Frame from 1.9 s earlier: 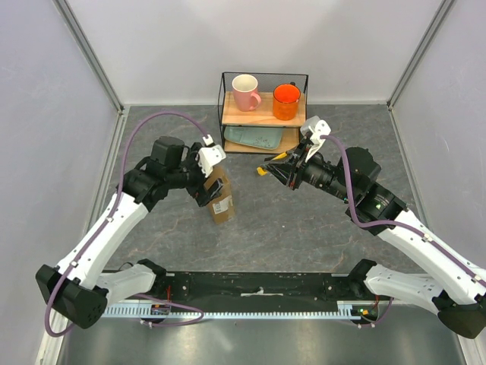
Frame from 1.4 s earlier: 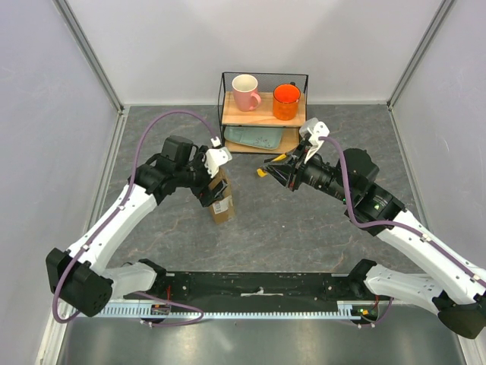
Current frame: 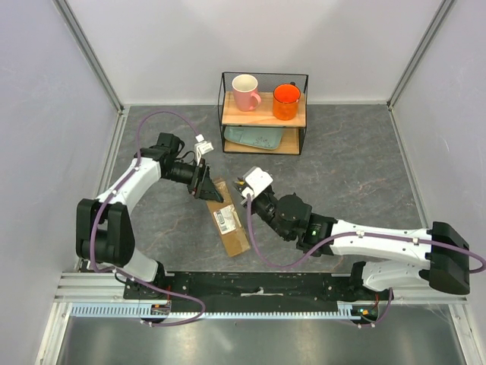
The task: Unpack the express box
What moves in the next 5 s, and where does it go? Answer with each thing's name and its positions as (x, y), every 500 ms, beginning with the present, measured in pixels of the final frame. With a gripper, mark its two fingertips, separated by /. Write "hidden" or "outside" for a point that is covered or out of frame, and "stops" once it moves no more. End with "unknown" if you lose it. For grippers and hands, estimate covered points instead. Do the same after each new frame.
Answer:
brown cardboard express box: (227, 217) (228, 222) (228, 223) (228, 223) (228, 223) (228, 223) (228, 223) (227, 223) (227, 223) (227, 227) (228, 231)
yellow utility knife: (248, 191) (242, 197) (241, 199) (239, 200) (239, 201) (239, 200) (239, 200) (239, 200) (242, 201) (243, 207) (244, 212)
robot's left gripper: (219, 194)/(223, 200) (218, 199)/(223, 205) (218, 199)/(223, 205) (218, 199)/(223, 206) (218, 199)/(223, 206) (218, 199)/(222, 206) (218, 199)/(222, 206) (217, 199)/(222, 206) (217, 199)/(222, 206) (218, 202)/(223, 209) (217, 206)/(224, 212)
robot's right gripper: (234, 181)/(237, 178) (228, 186)/(232, 183) (226, 187)/(230, 185) (224, 191)/(227, 188) (225, 190)/(228, 188) (227, 188)/(230, 186) (226, 190)/(229, 187) (225, 190)/(228, 187) (226, 191)/(229, 189) (229, 199)/(233, 197) (233, 207)/(236, 205)

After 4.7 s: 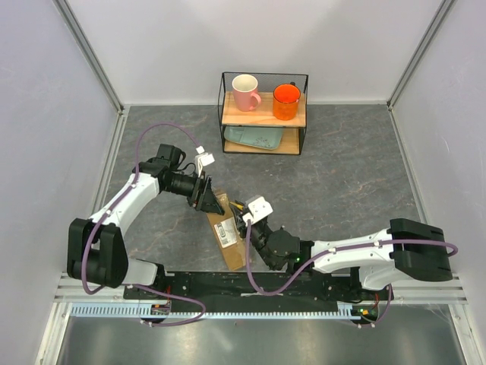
brown cardboard express box: (227, 230) (228, 233) (229, 232) (230, 229) (230, 228) (230, 227) (229, 227) (229, 227) (229, 226) (228, 223) (226, 219)
yellow utility knife: (242, 211) (245, 214) (246, 217) (244, 221) (243, 221) (245, 219) (245, 219) (244, 219) (246, 222) (246, 230) (250, 228)
robot's left gripper: (218, 205)/(223, 211) (218, 207)/(224, 213) (220, 208)/(226, 217) (222, 205)/(228, 216) (223, 203)/(228, 216) (223, 202)/(229, 216) (223, 202)/(229, 215) (223, 202)/(229, 215) (223, 202)/(229, 214) (223, 201)/(229, 214) (221, 183)/(228, 199)
robot's right gripper: (230, 204)/(234, 202) (234, 210)/(237, 208) (236, 215)/(239, 212) (232, 217)/(239, 212) (237, 212)/(242, 210) (237, 211)/(243, 208) (235, 211)/(239, 208) (234, 212)/(237, 209) (234, 214)/(238, 211) (236, 225)/(239, 222) (245, 217)/(249, 215)

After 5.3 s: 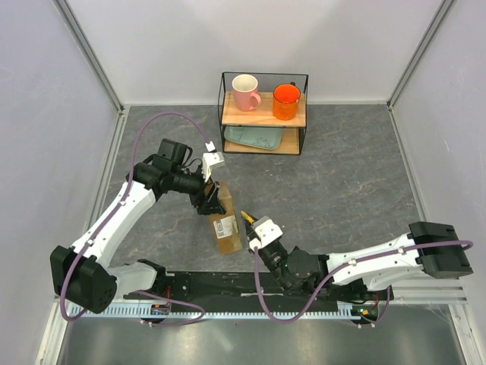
yellow utility knife: (253, 223) (248, 217) (245, 217) (244, 215) (246, 212) (245, 211) (245, 210) (246, 216) (246, 230) (247, 233) (247, 239)
robot's right gripper: (242, 216)/(246, 213) (236, 210)/(240, 208) (233, 210)/(237, 207) (233, 208)/(236, 206) (235, 206)/(239, 203) (234, 206)/(238, 203) (232, 204)/(236, 202) (234, 209)/(238, 207) (238, 223)/(241, 221) (240, 228)/(243, 226) (242, 237)/(246, 235)

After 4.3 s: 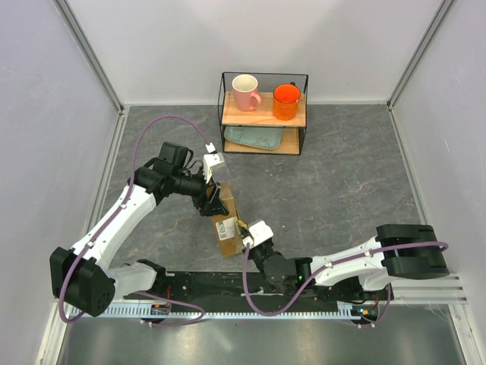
yellow utility knife: (247, 231) (247, 237) (248, 243) (248, 249) (250, 252) (252, 256) (253, 258) (254, 259) (254, 259) (255, 255) hidden
robot's right gripper: (239, 226)/(242, 223) (242, 236)/(245, 234) (242, 239)/(246, 236) (246, 255)/(247, 254) (256, 257)/(256, 257) (246, 252)/(254, 246) (252, 250)/(264, 240) (248, 245)/(260, 234) (246, 251)/(254, 242) (249, 250)/(251, 248) (248, 249)/(250, 247)

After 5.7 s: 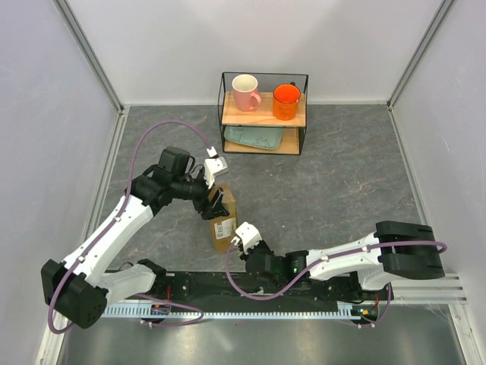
brown cardboard express box: (223, 218) (221, 218) (218, 219) (217, 219) (217, 218) (217, 218) (217, 218) (217, 218) (217, 218) (217, 232) (224, 244)
yellow utility knife: hidden hidden hidden hidden hidden hidden hidden (247, 255) (260, 259) (267, 258) (273, 264)
robot's left gripper: (222, 196)/(230, 213) (220, 197)/(229, 214) (217, 202)/(224, 223) (217, 201)/(224, 222) (217, 200)/(224, 221) (218, 200)/(224, 221) (218, 199)/(225, 221) (218, 199)/(224, 220) (219, 199)/(225, 220) (224, 207)/(225, 229) (230, 222)/(228, 240)
robot's right gripper: (244, 248)/(245, 246) (240, 245)/(241, 243) (237, 246)/(238, 244) (232, 244)/(234, 243) (232, 245)/(234, 244) (232, 246)/(234, 245) (234, 248)/(236, 247) (232, 269)/(233, 268) (259, 261)/(261, 260) (266, 255)/(273, 251) (264, 246)/(282, 234)

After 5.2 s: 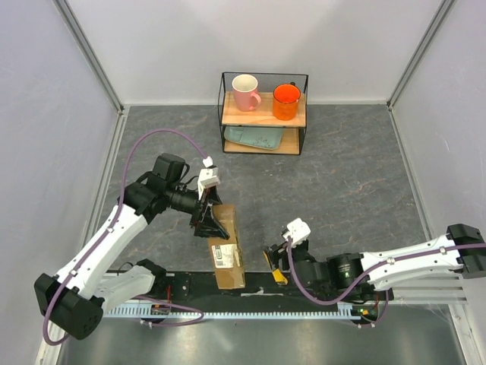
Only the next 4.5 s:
brown cardboard express box: (226, 246) (227, 237) (224, 233) (220, 233) (216, 230) (214, 229) (221, 235) (227, 239) (230, 242) (231, 243)
robot's left gripper: (231, 219)/(230, 236) (223, 207)/(228, 210) (223, 211)/(227, 210) (219, 205)/(225, 208) (212, 200)/(221, 206) (210, 199)/(220, 205) (202, 178)/(212, 186) (186, 172)/(194, 183) (214, 189)/(214, 206) (229, 216)/(227, 236)
robot's right gripper: (263, 246)/(281, 234) (264, 245)/(282, 234) (254, 244)/(273, 232) (227, 246)/(249, 230) (208, 249)/(229, 231) (207, 247)/(225, 232) (225, 247)/(237, 233) (228, 254)/(238, 228) (243, 238)/(253, 223) (269, 256)/(269, 256)

